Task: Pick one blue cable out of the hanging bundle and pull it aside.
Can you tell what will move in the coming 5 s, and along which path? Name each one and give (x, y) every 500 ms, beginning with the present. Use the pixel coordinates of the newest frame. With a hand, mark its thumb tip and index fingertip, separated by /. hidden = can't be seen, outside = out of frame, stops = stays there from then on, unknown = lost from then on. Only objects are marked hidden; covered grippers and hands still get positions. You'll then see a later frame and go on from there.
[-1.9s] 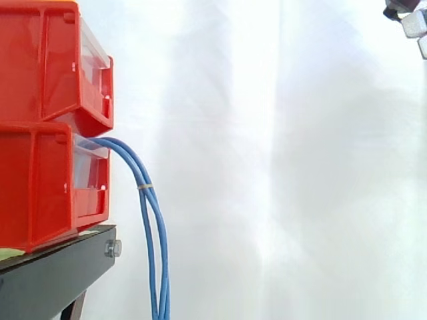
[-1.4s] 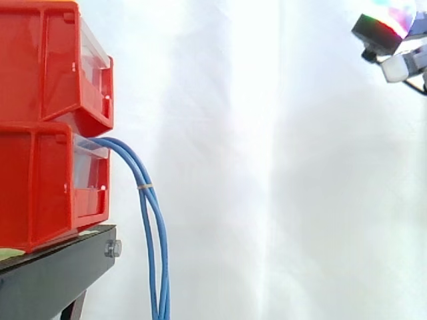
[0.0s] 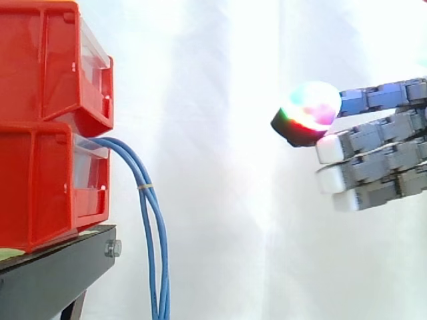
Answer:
short blue cable: (144, 208) (144, 208) (144, 208) (144, 208) (144, 208) (144, 208) (144, 208) (144, 208) (145, 208) (149, 207) (156, 205)
five-fingered robot hand: (426, 39)/(302, 110) (381, 91)/(284, 150) (319, 189)/(243, 230) (255, 256)/(185, 288) (220, 249)/(146, 275) (202, 243)/(129, 272) (188, 237)/(117, 273) (187, 216)/(122, 258) (188, 210)/(124, 251) (194, 214)/(126, 260) (194, 205)/(132, 254)

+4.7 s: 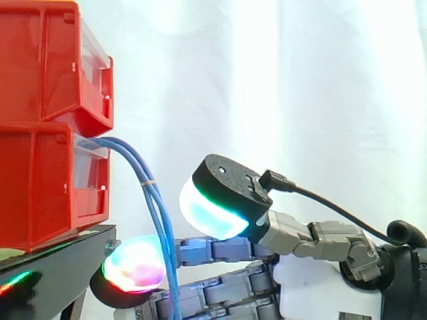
blue cable with tan band: (160, 204) (163, 200) (166, 196) (170, 194) (185, 187) (205, 179) (225, 161) (231, 159) (234, 163) (239, 155) (240, 154)
short blue cable: (151, 207) (159, 204) (167, 202) (174, 201) (189, 194) (210, 185) (234, 168) (235, 163) (241, 166) (242, 160) (243, 159)
long blue cable: (161, 203) (164, 203) (166, 204) (170, 203) (185, 197) (206, 188) (228, 169) (232, 166) (233, 166) (240, 162) (240, 159)
five-fingered robot hand: (199, 215)/(130, 265) (190, 199)/(133, 246) (180, 182)/(137, 227) (178, 176)/(144, 219) (186, 161)/(158, 205) (197, 141)/(175, 187) (210, 124)/(191, 162) (214, 130)/(196, 157) (218, 136)/(200, 160) (220, 113)/(202, 151) (219, 118)/(207, 152)

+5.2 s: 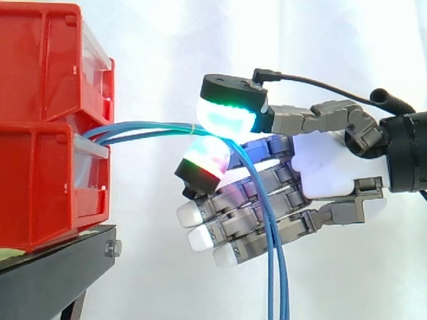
blue cable with tan band: (242, 153) (247, 152) (245, 151) (234, 155) (204, 175) (177, 191) (160, 195) (143, 199) (139, 200) stops
short blue cable: (244, 158) (251, 155) (251, 151) (248, 147) (255, 144) (260, 140) (254, 138) (247, 136) (249, 127) (246, 125) (254, 120)
long blue cable: (242, 158) (245, 157) (244, 152) (241, 147) (246, 147) (249, 148) (247, 147) (244, 147) (253, 139) (253, 135) (258, 133)
five-fingered robot hand: (219, 123)/(209, 151) (227, 131)/(211, 145) (225, 123)/(211, 141) (220, 110)/(209, 139) (229, 127)/(211, 138) (236, 141)/(212, 138) (233, 137)/(212, 139) (229, 133)/(211, 140) (229, 93)/(215, 134) (228, 94)/(217, 132) (237, 106)/(221, 129)

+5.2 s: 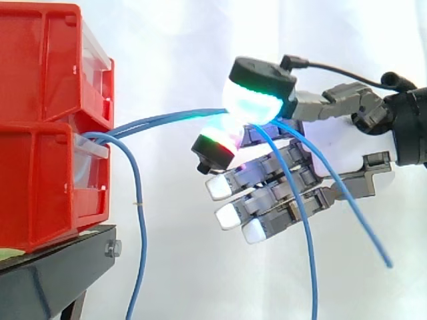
short blue cable: (260, 117) (258, 117) (244, 120) (252, 118) (248, 122) (240, 115) (245, 116) (243, 116) (206, 174) (170, 213) (150, 212)
long blue cable: (262, 133) (256, 129) (258, 131) (262, 133) (254, 131) (257, 128) (256, 130) (257, 129) (268, 128) (269, 127) (259, 126)
five-fingered robot hand: (244, 109)/(224, 128) (238, 77)/(223, 127) (235, 100)/(223, 128) (239, 84)/(225, 129) (233, 100)/(223, 130) (235, 96)/(223, 126) (235, 88)/(224, 128) (235, 94)/(226, 129) (245, 114)/(229, 122) (246, 112)/(228, 120) (236, 93)/(224, 123)

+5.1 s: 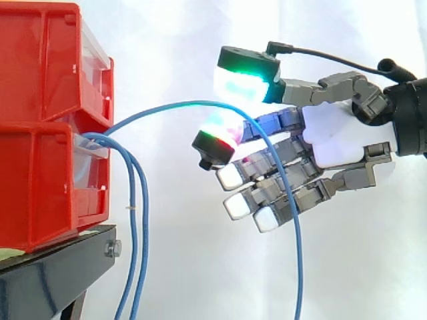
short blue cable: (145, 212) (155, 212) stops
long blue cable: (257, 125) (264, 125) (268, 151) (271, 166) (273, 159) stops
five-fingered robot hand: (234, 89)/(223, 124) (237, 93)/(229, 123) (267, 134)/(258, 161) (288, 156)/(276, 183) (291, 151)/(278, 177) stops

